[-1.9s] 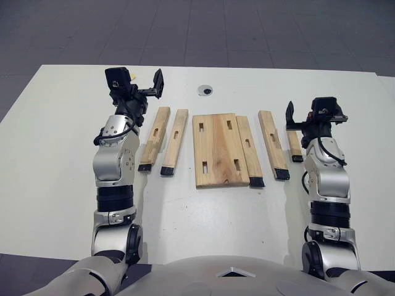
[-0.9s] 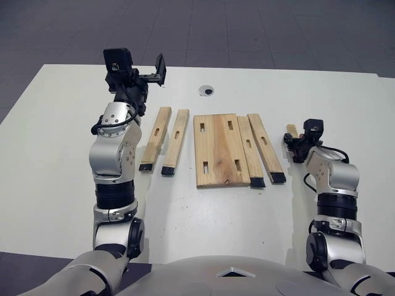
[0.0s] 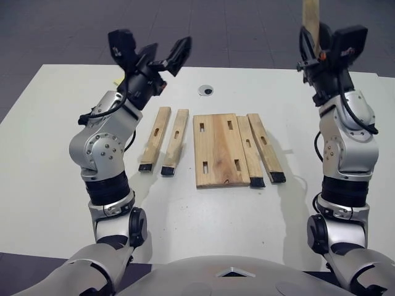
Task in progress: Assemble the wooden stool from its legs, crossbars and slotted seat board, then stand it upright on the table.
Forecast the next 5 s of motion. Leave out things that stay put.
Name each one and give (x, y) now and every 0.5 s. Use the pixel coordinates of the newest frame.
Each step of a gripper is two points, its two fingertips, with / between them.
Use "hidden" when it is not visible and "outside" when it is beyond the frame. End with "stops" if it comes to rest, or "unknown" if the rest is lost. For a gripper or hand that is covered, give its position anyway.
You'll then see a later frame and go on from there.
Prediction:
short wooden crossbar: (311, 25) (237, 43) (231, 51) (230, 52) (221, 59) (136, 75) (143, 110) (143, 113) (143, 115) (145, 117) (146, 118)
left gripper: (156, 43)/(190, 37) (218, 30)/(243, 7) (221, 36)/(245, 15) (226, 36)/(236, 30) (212, 34)/(222, 30) (122, 57)/(131, 54) (131, 94)/(141, 92) (132, 97)/(141, 95) (133, 100)/(142, 98) (136, 102)/(145, 101) (135, 101)/(148, 100)
right gripper: (303, 26)/(322, 23) (225, 43)/(242, 30) (219, 54)/(236, 38) (219, 57)/(236, 39) (215, 78)/(235, 64) (267, 88)/(297, 70) (272, 84)/(315, 71) (269, 86)/(312, 72) (267, 87)/(309, 74) (266, 84)/(309, 70) (265, 79)/(310, 65)

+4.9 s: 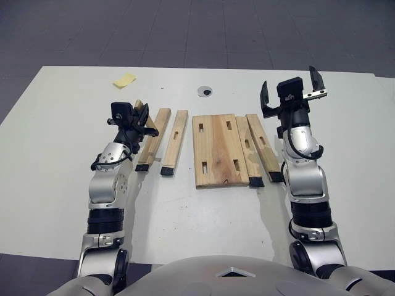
short wooden crossbar: (146, 118) (146, 118) (146, 118) (146, 118) (147, 117) (150, 116) (149, 116) (149, 116) (149, 111) (146, 86) (144, 60)
slotted wooden leg with black tip: (153, 139) (153, 139) (153, 139) (153, 139) (155, 138) (157, 137) (156, 137) (156, 137) (156, 132) (158, 108) (159, 84)
left gripper: (137, 104)/(147, 103) (127, 90)/(149, 89) (117, 76)/(151, 74) (109, 60)/(152, 59) (110, 55)/(154, 55) (116, 73)/(157, 72) (115, 99)/(154, 99) (129, 139)/(165, 139) (132, 142)/(161, 144) (138, 124)/(161, 125) (143, 105)/(162, 105)
right gripper: (265, 80)/(310, 66) (265, 76)/(310, 61) (265, 73)/(309, 56) (265, 70)/(309, 53) (265, 69)/(310, 52) (267, 71)/(312, 54) (269, 77)/(313, 62) (268, 83)/(311, 69) (267, 79)/(306, 67) (267, 65)/(289, 65) (267, 51)/(272, 64)

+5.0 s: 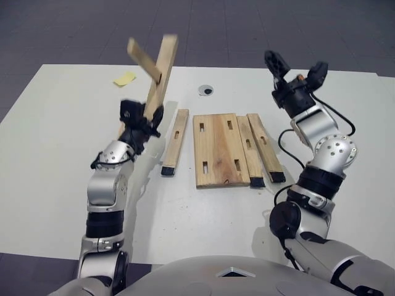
short wooden crossbar: (144, 60) (186, 43) (212, 35) (211, 40) (213, 44) (223, 49) (231, 51) (237, 50) (244, 71) (250, 91) (245, 100)
slotted wooden leg with black tip: (159, 84) (199, 66) (224, 56) (225, 58) (234, 55) (248, 57) (255, 63) (263, 63) (271, 81) (279, 99) (276, 104)
slotted wooden seat board: (219, 150) (219, 150) (219, 150) (219, 150) (219, 150) (219, 150) (219, 143) (219, 131) (219, 129) stops
left gripper: (143, 105)/(162, 105) (174, 86)/(191, 96) (193, 75)/(209, 90) (194, 77)/(211, 91) (197, 87)/(212, 105) (205, 122)/(214, 152) (213, 145)/(215, 182) (190, 119)/(199, 145) (139, 93)/(158, 97) (87, 67)/(116, 48) (85, 59)/(115, 37)
right gripper: (267, 51)/(272, 64) (248, 19)/(254, 42) (237, 3)/(244, 29) (241, 9)/(247, 26) (251, 7)/(257, 19) (265, 10)/(270, 21) (274, 19)/(279, 30) (284, 20)/(289, 31) (292, 43)/(296, 54) (300, 67)/(304, 77) (293, 72)/(299, 82)

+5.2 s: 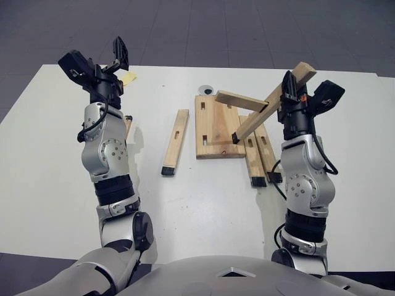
short wooden crossbar: (241, 101) (231, 107) (229, 117) (230, 115) stops
slotted wooden leg with black tip: (274, 103) (267, 103) (264, 109) (263, 107) stops
slotted wooden leg with black tip: (265, 147) (265, 147) (268, 147) (269, 147) (270, 147) (271, 146) (271, 146) (272, 146) (274, 145) (276, 145) (340, 36)
slotted wooden leg with black tip: (252, 150) (252, 150) (255, 150) (256, 150) (258, 150) stops
left gripper: (88, 58)/(118, 36) (92, 43)/(122, 17) (99, 39)/(130, 14) (116, 35)/(149, 12) (130, 30)/(165, 8) (123, 29)/(157, 7) (102, 26)/(137, 2) (97, 29)/(133, 7) (102, 35)/(138, 19) (107, 42)/(144, 31) (82, 40)/(114, 12)
right gripper: (289, 70)/(296, 80) (276, 71)/(289, 78) (268, 82)/(283, 87) (266, 80)/(282, 84) (262, 82)/(285, 87) (258, 99)/(291, 104) (262, 131)/(297, 126) (266, 147)/(298, 138) (269, 151)/(293, 143) (272, 155)/(289, 148) (324, 59)/(349, 58)

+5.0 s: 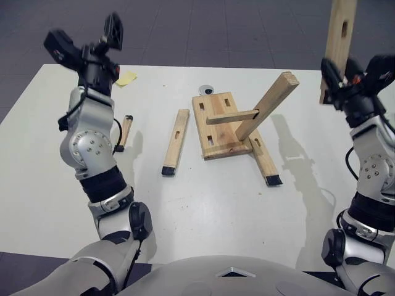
short wooden crossbar: (232, 117) (232, 117) (232, 117) (232, 117) (232, 117) (231, 116) (226, 116) (221, 116) (219, 116) stops
slotted wooden leg with black tip: (266, 107) (266, 107) (266, 107) (266, 107) (266, 107) (265, 107) (260, 108) (256, 109) (254, 109) stops
slotted wooden leg with black tip: (340, 36) (296, 5) (253, 17) (248, 19) (236, 19) (196, 11) (171, 59) (152, 99) (158, 105) (164, 108) (168, 109)
left gripper: (82, 40)/(114, 12) outside outside outside outside outside outside (127, 71)/(138, 62) (132, 79)/(142, 71) (139, 83)/(150, 76) (144, 85)/(155, 78)
right gripper: (324, 59)/(349, 58) (276, 0)/(312, 0) (243, 41)/(273, 23) (240, 48)/(268, 29) (259, 40)/(288, 26) (331, 12)/(371, 10) (286, 74)/(321, 61) (249, 124)/(280, 103) (246, 126)/(277, 105) (240, 128)/(270, 108) (242, 130)/(273, 112)

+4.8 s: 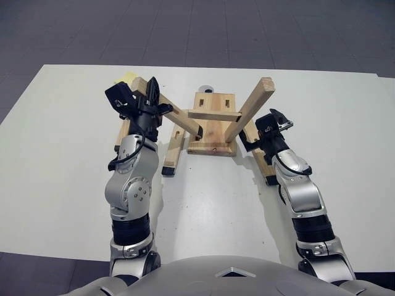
short wooden crossbar: (214, 115) (219, 115) (219, 115) (226, 115) (224, 116) (221, 117) stops
slotted wooden leg with black tip: (249, 110) (254, 110) (254, 110) (261, 109) (258, 111) (256, 113) stops
slotted wooden leg with black tip: (167, 109) (169, 110) (174, 104) (177, 110) (180, 109) (184, 108) (188, 108) stops
left gripper: (143, 84)/(154, 76) (146, 87)/(158, 81) (155, 77)/(169, 72) (156, 87)/(168, 82) (162, 85)/(175, 81) (169, 83)/(182, 79) (175, 82)/(188, 79) (177, 85)/(191, 83) stops
right gripper: (240, 129)/(270, 109) (244, 131)/(276, 117) (243, 131)/(276, 117) (248, 129)/(283, 117) (260, 83)/(310, 75) (272, 37)/(337, 33) (270, 12)/(337, 9) (221, 67)/(245, 54) (210, 86)/(217, 82) (233, 28)/(240, 28) (216, 43)/(222, 42)

